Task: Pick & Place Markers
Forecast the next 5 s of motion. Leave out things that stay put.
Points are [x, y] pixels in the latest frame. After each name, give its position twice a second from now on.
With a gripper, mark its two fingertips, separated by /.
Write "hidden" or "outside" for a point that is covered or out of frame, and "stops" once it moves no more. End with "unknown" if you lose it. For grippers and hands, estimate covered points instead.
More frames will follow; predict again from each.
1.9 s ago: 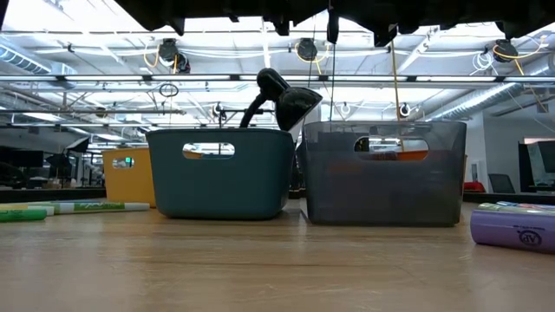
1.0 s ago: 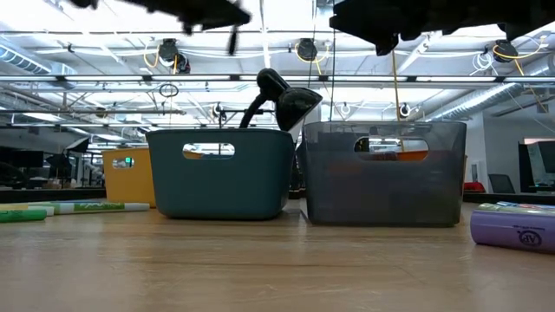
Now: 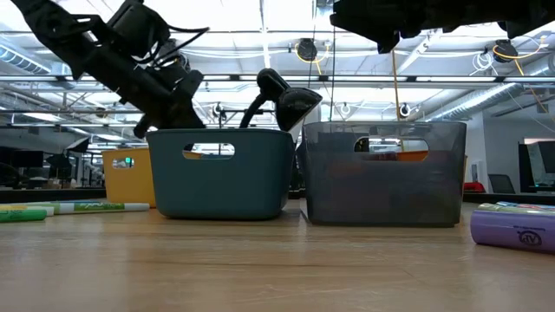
red-capped marker: hidden hidden hidden hidden hidden hidden hidden hidden [534, 9] [362, 44] [344, 35]
purple highlighter: [520, 231] [520, 231] [520, 231] [520, 231] [520, 231] [520, 231] [520, 231] [519, 232] [514, 235] [509, 237] [518, 233]
robot's left gripper: [207, 135]/[210, 133] [208, 137]/[213, 133] [228, 106]/[231, 94] [232, 87]/[229, 73] [234, 81]/[230, 70] [237, 70]/[234, 61] [237, 73]/[235, 65] [237, 73]/[236, 65] [237, 73]/[236, 64] [238, 70]/[235, 60] [253, 31]/[247, 24]
robot's right gripper: [329, 16]/[328, 25] [330, 17]/[328, 26] outside/[341, 9] [551, 45]/[519, 76] outside outside outside outside [500, 24]/[496, 29] [353, 60]/[353, 62] [334, 51]/[334, 53]

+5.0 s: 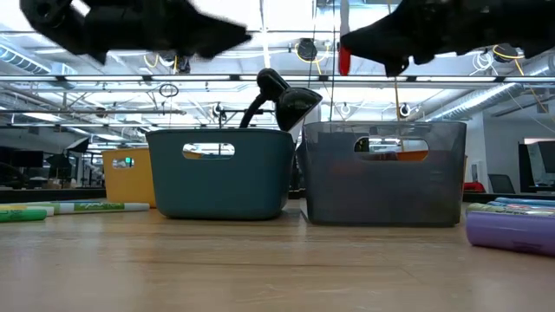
red-capped marker: [344, 35] [338, 28] [338, 32] [338, 34] [298, 39] [219, 72] [181, 98] [183, 97] hidden hidden hidden
robot's left gripper: [253, 31]/[247, 24] [332, 15]/outside [354, 14]/outside [354, 8]/[355, 5] [321, 19]/[322, 17] [229, 54]/[230, 53] [195, 100]/[198, 97] [196, 98]/[199, 94] [197, 94]/[204, 86] [210, 63]/[211, 54] [211, 61]/[212, 52]
robot's right gripper: [334, 51]/[334, 53] [329, 46]/[329, 47] [329, 48]/[329, 49] [330, 51]/[330, 52] [331, 46]/[329, 53] [331, 46]/[330, 53] [331, 45]/[329, 52] [331, 47]/[329, 54] [335, 35]/[332, 47] [337, 31]/[333, 43] outside

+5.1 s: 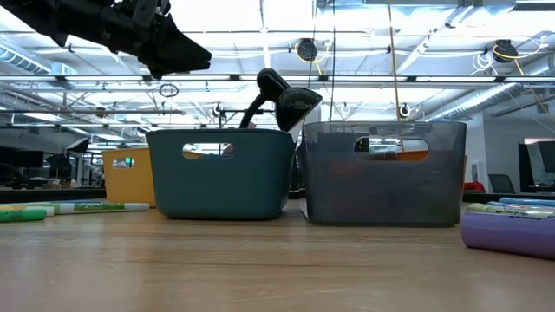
dark-capped marker: hidden hidden hidden hidden hidden hidden [475, 36] [363, 19] [355, 10] [347, 10] [316, 18]
robot's left gripper: [210, 63]/[211, 55] [209, 66]/[210, 58] [208, 71]/[209, 62] [208, 70]/[209, 61] [208, 71]/[209, 61] [208, 71]/[209, 61] [210, 68]/[211, 57] outside outside outside outside
robot's right gripper: outside outside outside outside outside outside [427, 29]/[428, 32] [339, 38]/[340, 40] [341, 24]/[342, 27] [342, 23]/[342, 26] [304, 29]/[305, 31]

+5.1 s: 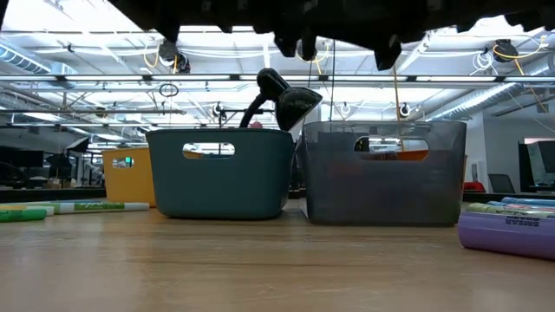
dark-capped marker: [310, 19] [307, 10] [304, 6] [268, 21] [219, 47] hidden hidden hidden hidden hidden hidden
robot's left gripper: [348, 2]/outside [331, 4]/outside outside outside [201, 83]/[202, 82] [191, 98]/[193, 94] stops
robot's right gripper: [300, 35]/[301, 37] [298, 18]/[299, 20] [298, 18]/[299, 20] [305, 21]/[308, 34] [316, 4]/[317, 21] outside/[323, 15] outside/[325, 13] outside outside outside outside

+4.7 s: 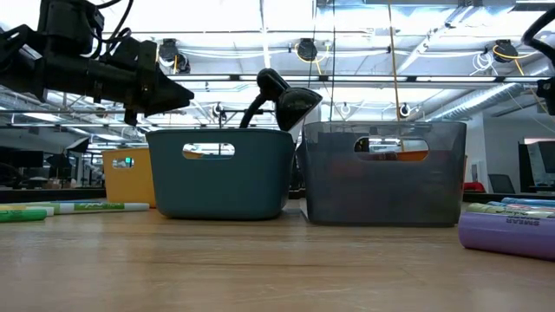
pink-capped marker: hidden hidden hidden [506, 146] [434, 95] [344, 32] [308, 4] [307, 3] [290, 2] [201, 57] [178, 120]
robot's left gripper: [190, 100]/[194, 93] [190, 100]/[194, 93] [190, 101]/[194, 94] [190, 100]/[194, 94] [195, 93]/[196, 85] [185, 22]/[172, 9] outside outside outside [208, 49]/[209, 48] [185, 118]/[187, 116]
robot's right gripper: outside outside outside [500, 160]/[502, 161] [421, 32]/[421, 35] outside/[313, 1] outside outside outside/[293, 1] outside outside

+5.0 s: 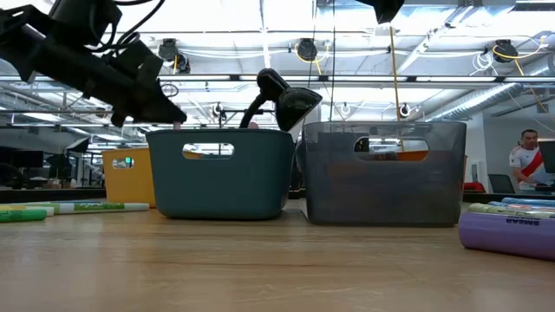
robot's left gripper: [185, 118]/[187, 116] [185, 121]/[191, 110] [191, 92]/[188, 76] [190, 92]/[187, 76] [189, 98]/[186, 83] stops
robot's right gripper: outside outside outside [526, 137]/[527, 140] [525, 155]/[532, 155] outside outside [544, 231]/[553, 232] outside outside outside

